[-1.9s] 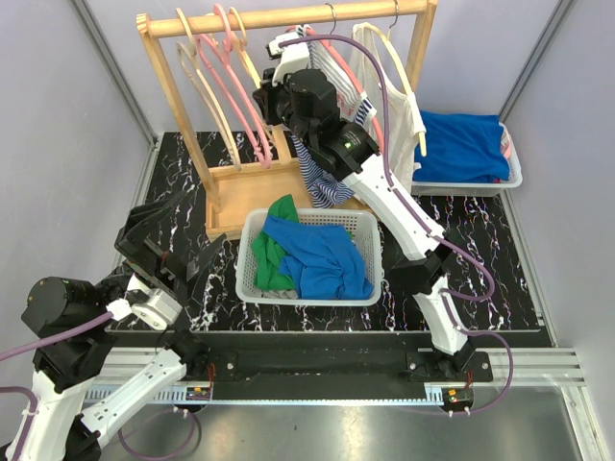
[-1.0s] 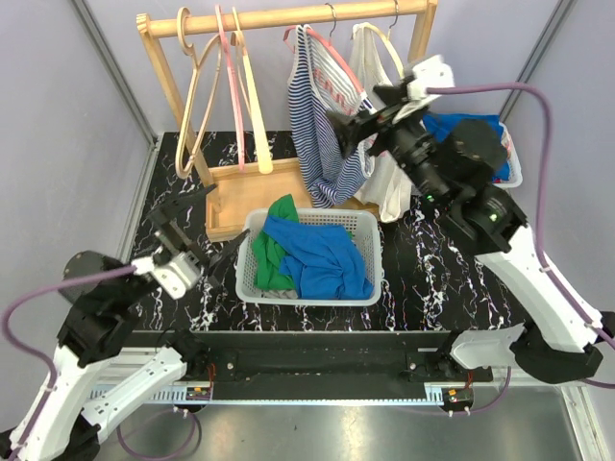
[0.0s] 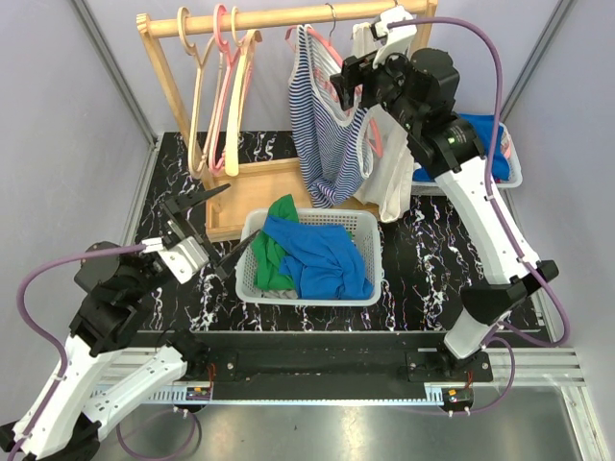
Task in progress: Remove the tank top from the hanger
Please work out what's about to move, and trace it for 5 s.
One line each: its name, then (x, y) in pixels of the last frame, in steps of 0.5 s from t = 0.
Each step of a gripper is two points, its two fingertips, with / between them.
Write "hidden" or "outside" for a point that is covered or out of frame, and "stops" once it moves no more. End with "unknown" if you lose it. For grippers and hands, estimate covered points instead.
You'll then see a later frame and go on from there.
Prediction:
blue and white striped tank top: (329, 123) (329, 123) (326, 123) (324, 119) (325, 118) (354, 133) (375, 146) (362, 185) (345, 238) (348, 249) (349, 247)
pink hanger with wavy bar and metal hook: (338, 79) (338, 79) (334, 79) (333, 76) (340, 76) (379, 92) (405, 100) (387, 134) (351, 191) (349, 205) (352, 201)
plain pink plastic hanger: (228, 92) (226, 92) (222, 92) (241, 90) stops
thick pale yellow hanger: (240, 94) (238, 92) (232, 93) (258, 89) stops
robot's left gripper: (232, 184)/(261, 228) (230, 184)/(260, 227) (230, 184)/(260, 227) (226, 184)/(257, 227) (223, 185)/(254, 227) (224, 185)/(255, 225) (217, 180)/(252, 224) (216, 184)/(250, 228) (235, 172)/(264, 222) (257, 167)/(281, 215) (259, 181)/(283, 221)
robot's right gripper: (334, 77)/(366, 63) (324, 73)/(347, 62) (335, 76)/(337, 75) (334, 74)/(335, 73) (338, 65)/(340, 65) (387, 102)/(389, 101) (442, 106)/(444, 104) (414, 140)/(416, 138) (368, 194)/(369, 192) (370, 208)/(370, 206) (370, 202)/(371, 201)

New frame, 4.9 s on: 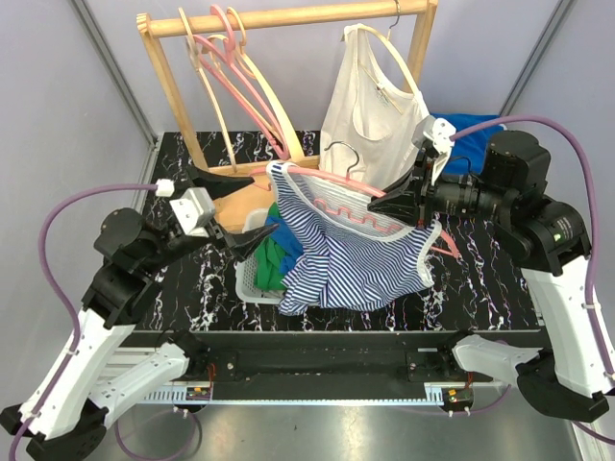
blue and white striped tank top: (349, 247) (350, 247) (350, 250) (352, 252) (351, 255) (348, 261) (349, 263) (351, 265) (352, 268) (353, 271) (358, 276)
pink hanger with wavy bar and metal hook: (352, 201) (353, 202) (354, 206) (355, 208) (359, 215) (371, 235) (382, 238) (385, 238) (383, 237) (368, 215) (352, 202)
robot's left gripper: (255, 179)/(280, 221) (274, 182)/(297, 216) (277, 181)/(295, 208) (285, 189)/(288, 194) (279, 187)/(279, 187) (262, 182)/(262, 182) (264, 189)/(264, 189) (268, 200)/(268, 200) (272, 208)/(272, 208) (275, 228)/(275, 228) (255, 201)/(277, 242)
robot's right gripper: (370, 202)/(371, 200) (374, 206)/(375, 204) (374, 210)/(375, 208) (372, 211)/(373, 209) (379, 218)/(379, 216) (399, 242)/(400, 240) (416, 247)/(417, 244) (413, 245)/(414, 243) (407, 242)/(408, 240) (412, 230)/(413, 228) (391, 220)/(392, 217)

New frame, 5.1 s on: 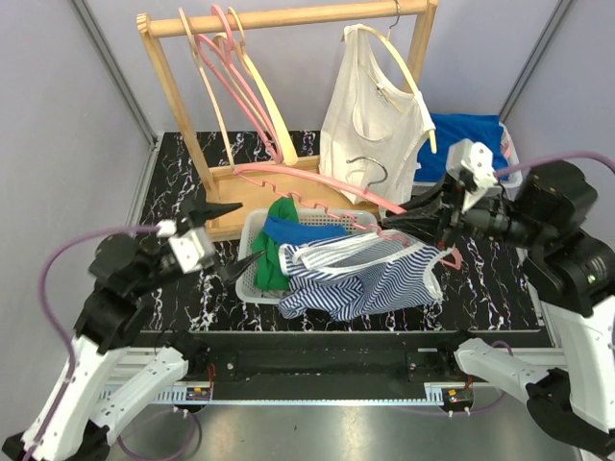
blue and white striped tank top: (359, 277) (359, 277) (358, 278) (358, 277) (356, 275) (351, 267) (346, 263) (343, 260) (341, 258) (341, 253) (343, 242)
pink hanger with wavy bar and metal hook: (350, 201) (328, 204) (322, 215) (319, 211) (317, 211) (307, 201) (302, 197) (300, 195) (299, 193) (293, 188) (266, 177)
robot's left gripper: (244, 204)/(267, 248) (233, 199)/(256, 246) (253, 169)/(273, 219) (278, 175)/(286, 201) (280, 189)/(281, 193) (263, 187)/(265, 191) (247, 183)/(249, 187) (247, 183)/(249, 186) (247, 183)/(249, 187) (240, 180)/(242, 184) (203, 179)/(206, 182)
robot's right gripper: (384, 214)/(384, 212) (358, 211)/(358, 209) (354, 218)/(354, 216) (349, 214)/(349, 212) (344, 211)/(344, 209) (347, 195)/(354, 180) (362, 198)/(372, 182) (353, 217)/(362, 205) (348, 213)/(350, 212) (365, 202)/(365, 202) (381, 174)/(381, 174)

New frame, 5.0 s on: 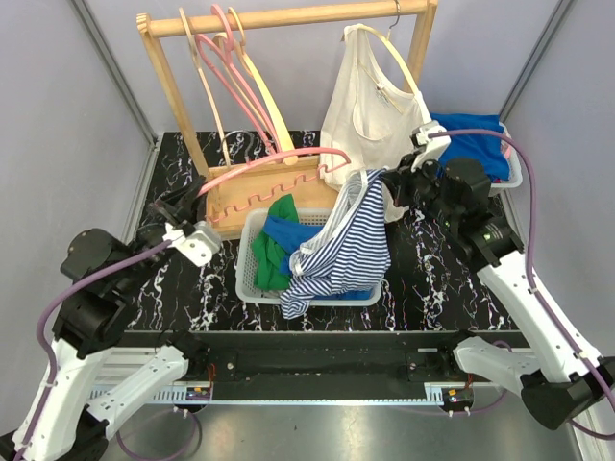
blue and white striped tank top: (343, 246) (338, 208) (336, 224) (336, 248) stops
pink hanger with wavy bar and metal hook: (268, 179) (248, 162) (242, 154) (248, 155) (255, 159) (267, 173) (269, 175) (281, 197) (308, 248) (314, 251) (318, 247)
robot's left gripper: (207, 178)/(210, 181) (170, 172)/(174, 175) (172, 173)/(176, 176) (179, 169)/(183, 172) (182, 170)/(186, 173) (196, 179)/(199, 182) (194, 177)/(198, 180) (219, 194)/(221, 197) (258, 229)/(259, 233) (264, 225)/(265, 229) (267, 217)/(268, 220)
robot's right gripper: (383, 175)/(383, 175) (370, 138)/(370, 138) (339, 172)/(339, 172) (327, 237)/(327, 237) (323, 236)/(323, 236) (327, 248)/(328, 247) (322, 258)/(345, 244) (357, 225)/(381, 191) (335, 246)/(347, 208) (334, 257)/(339, 224) (338, 243)/(338, 243)

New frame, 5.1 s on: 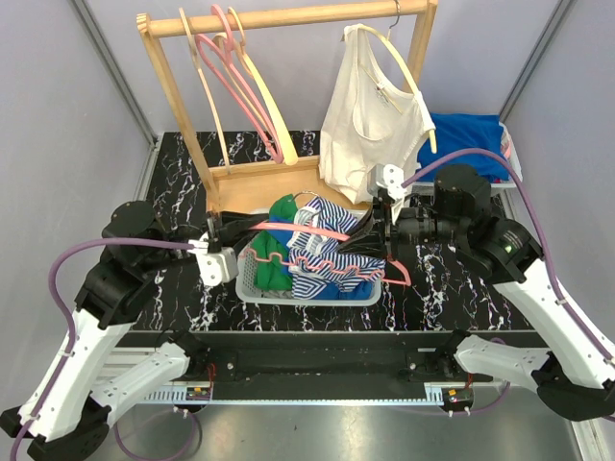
pink hanger with wavy bar and metal hook: (318, 247) (334, 226) (367, 148) (341, 114) (323, 92) (315, 77) (308, 73) (300, 72) (308, 71) (325, 82) (306, 76)
robot's left gripper: (268, 216)/(269, 220) (247, 177)/(267, 226) (189, 137)/(236, 177) (195, 140)/(241, 179) (188, 155)/(233, 193) (186, 159)/(231, 198) (187, 163)/(231, 202) (188, 163)/(232, 203) (212, 168)/(249, 207) (234, 154)/(268, 190) (240, 160)/(272, 199)
robot's right gripper: (339, 243)/(339, 243) (370, 251)/(370, 250) (397, 167)/(398, 166) (359, 123)/(359, 123) (331, 90)/(332, 90) (325, 77)/(325, 77) (322, 76)/(323, 76) (308, 77)/(308, 77) (298, 109)/(330, 94) (368, 103)/(412, 86) (421, 74)/(450, 69)

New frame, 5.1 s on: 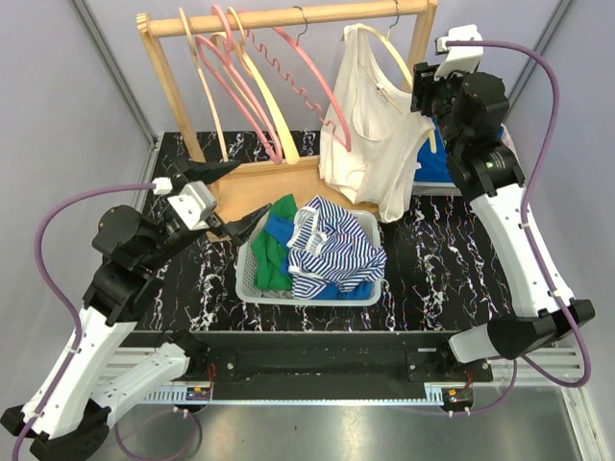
pink hanger with wavy bar and metal hook: (304, 75) (306, 87) (307, 92) (303, 92) (303, 92) (309, 92) (312, 91) (313, 91) (306, 90) hidden hidden
white tank top: (374, 130) (372, 130) (372, 130) (369, 130) (368, 125) (377, 129) (404, 138) (440, 135) (415, 148) (399, 169) (400, 149)
cream hanger with metal hook: (394, 75) (393, 75) (394, 75) (391, 75) (392, 70) (405, 80) (444, 91) (506, 79) (469, 90) (444, 95) (452, 43)
robot's left gripper: (241, 162)/(272, 202) (242, 169)/(272, 210) (236, 167)/(268, 206) (236, 166)/(268, 205) (234, 169)/(267, 208) (235, 170)/(267, 209) (236, 170)/(268, 210) (232, 171)/(264, 212) (229, 172)/(262, 214) (223, 173)/(257, 215) (217, 174)/(252, 216)
robot's right gripper: (417, 78)/(445, 73) (402, 76)/(439, 69) (387, 79)/(413, 72) (396, 82)/(397, 82) (396, 77)/(397, 77) (411, 89)/(413, 88) (451, 127)/(453, 126) (529, 114)/(532, 113) (498, 141)/(500, 139) (501, 154)/(503, 151) (517, 81)/(520, 77)

